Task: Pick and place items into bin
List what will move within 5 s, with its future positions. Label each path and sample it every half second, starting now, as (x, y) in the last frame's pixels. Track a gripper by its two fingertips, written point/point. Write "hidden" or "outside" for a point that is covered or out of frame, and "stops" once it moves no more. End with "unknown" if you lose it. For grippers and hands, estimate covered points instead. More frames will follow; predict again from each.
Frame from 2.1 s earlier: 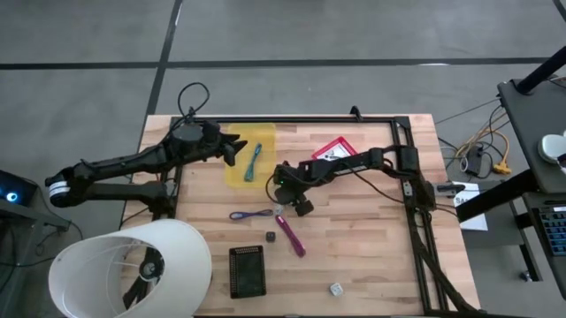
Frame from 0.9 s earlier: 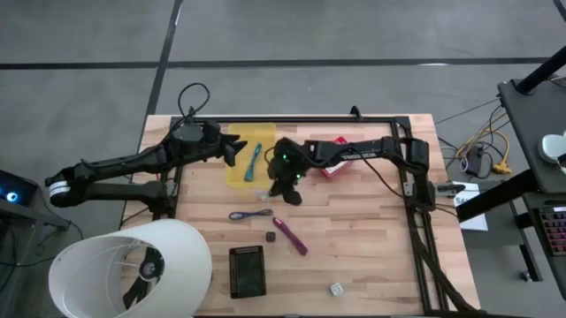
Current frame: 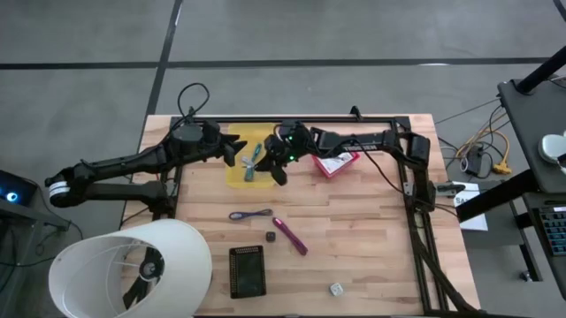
magenta razor: (290, 236) (290, 236) (290, 236) (290, 236) (290, 236) (290, 236) (290, 236) (289, 237) (285, 242) (277, 205) (273, 149)
black cube charger: (271, 237) (271, 237) (271, 237) (271, 237) (271, 237) (271, 237) (271, 237) (271, 237) (262, 252) stops
robot's right gripper: (255, 169)/(255, 168) (259, 160)/(260, 157) (260, 174)/(261, 169) (284, 223)/(285, 215) (292, 241)/(294, 230) (303, 250)/(305, 239) (300, 252)/(302, 241) (302, 249)/(304, 243) (302, 245)/(302, 245) (293, 212)/(293, 212) (282, 162)/(282, 162)

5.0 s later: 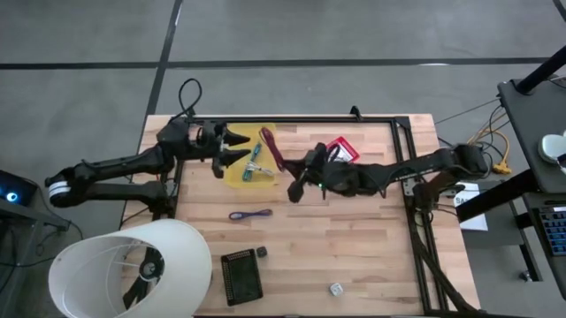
magenta razor: (273, 149) (268, 147) (269, 144) (269, 140) (264, 136) (263, 141) (262, 146) stops
robot's left gripper: (247, 137)/(247, 147) (259, 131)/(257, 139) (267, 130)/(265, 136) (266, 126)/(266, 127) (264, 126)/(264, 126) (251, 130)/(251, 130) (251, 131)/(255, 132) (254, 134)/(257, 138) (252, 137)/(253, 143) (259, 169)/(257, 177) (264, 199)/(260, 207)
robot's right gripper: (282, 162)/(282, 162) (277, 157)/(277, 157) (279, 155)/(279, 155) (279, 157)/(280, 156) (291, 179)/(292, 177) (291, 179)/(292, 177) (291, 179)/(292, 177) (287, 184)/(287, 182) (284, 193)/(285, 188) (286, 192)/(288, 188) (289, 192)/(290, 189)

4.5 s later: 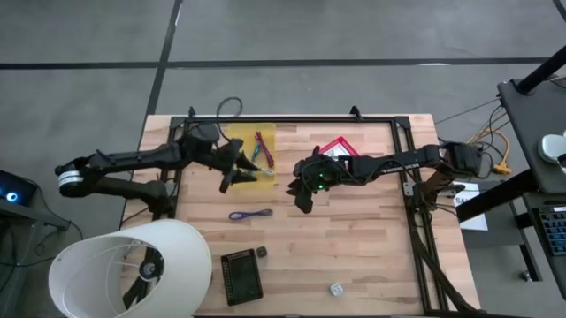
silver razor: (259, 169) (259, 169) (259, 169) hidden (258, 185) stops
magenta razor: (264, 150) (264, 150) (266, 149) (271, 154) (273, 165) stops
dark purple razor: (250, 214) (250, 214) (250, 214) (250, 214) (250, 214) (250, 214) (251, 214) (252, 215) (251, 223) (268, 213) (266, 151)
robot's left gripper: (259, 169)/(257, 177) (264, 199)/(260, 207) (264, 207)/(262, 215) (265, 207)/(263, 215) (259, 212)/(256, 220) (255, 209)/(252, 217) (246, 211)/(242, 219) (246, 211)/(243, 218) (244, 218)/(243, 218) (260, 206)/(260, 206) (253, 153)/(253, 153)

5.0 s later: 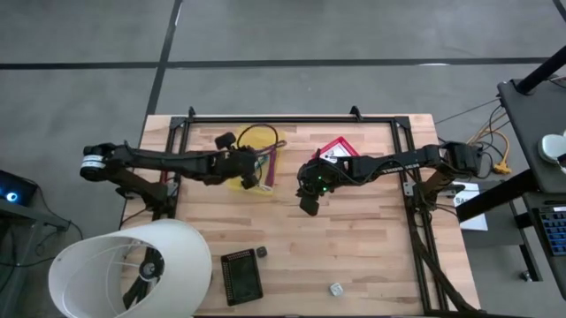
dark purple razor: (266, 151) (256, 154) (249, 156) stops
teal and white charger: (336, 289) (336, 289) (336, 289) (336, 289) (336, 289) (336, 289) (336, 289) (336, 289) (336, 289) (312, 249) (287, 193)
robot's left gripper: (253, 153)/(253, 153) (250, 153)/(251, 154) (249, 147)/(256, 155) (238, 135)/(246, 142) (234, 136)/(241, 144) (234, 137)/(242, 145) (234, 137)/(242, 145) (234, 136)/(242, 145) (235, 137)/(242, 145) (240, 144)/(245, 153) (262, 163)/(260, 173)
robot's right gripper: (297, 195)/(297, 193) (297, 195)/(298, 193) (302, 197)/(302, 195) (298, 230)/(293, 219) (324, 275)/(316, 260) (339, 287)/(330, 268) (338, 298)/(329, 280) (338, 296)/(331, 281) (339, 296)/(335, 288) (310, 252)/(310, 244) (287, 198)/(290, 190)

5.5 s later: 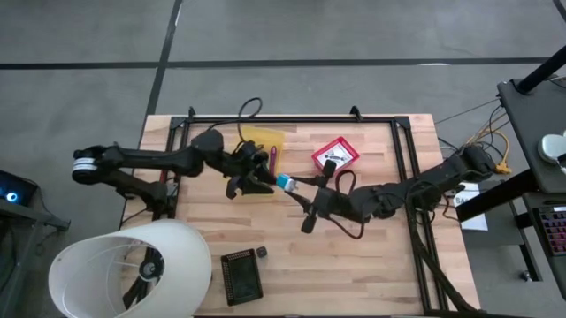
teal and white charger: (286, 182) (285, 185) (284, 187) (284, 189) (278, 195) (263, 211) (249, 230) (238, 250) (235, 259) (245, 279) (249, 282)
robot's left gripper: (277, 180)/(270, 187) (282, 183)/(274, 189) (281, 182)/(273, 188) (281, 184)/(275, 188) (276, 182)/(270, 185) (256, 211)/(250, 211) (249, 228)/(245, 229) (238, 250)/(236, 251) (238, 256)/(235, 259) (238, 256)/(234, 259) (242, 254)/(237, 258)
robot's right gripper: (285, 188)/(289, 179) (284, 190)/(287, 181) (283, 195)/(286, 185) (283, 195)/(286, 186) (282, 202)/(287, 183) (287, 210)/(291, 192) (288, 210)/(291, 193) (288, 210)/(291, 193) (288, 210)/(291, 193) (288, 210)/(291, 193) (281, 222)/(284, 206)

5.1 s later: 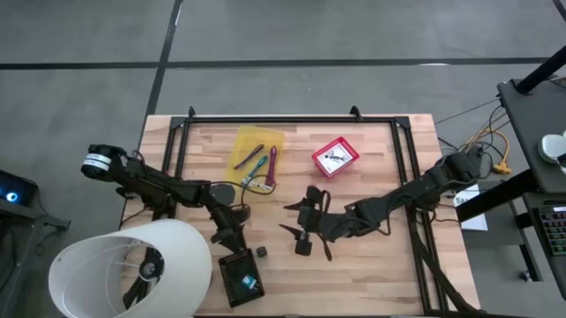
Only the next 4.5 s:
black cube charger: (262, 252) (262, 252) (262, 252) (262, 252) (262, 252) (262, 252) (262, 251) (264, 250) (252, 252) (241, 259)
robot's left gripper: (247, 251)/(242, 256) (269, 233)/(265, 241) (274, 239)/(273, 248) (272, 245)/(271, 255) (270, 245)/(267, 258) (269, 249)/(264, 262) (269, 248)/(265, 261) (272, 251)/(270, 258) (256, 253)/(253, 259) (243, 261)/(238, 268)
robot's right gripper: (280, 223)/(283, 208) (285, 210)/(290, 196) (307, 192)/(312, 177) (315, 189)/(320, 174) stops

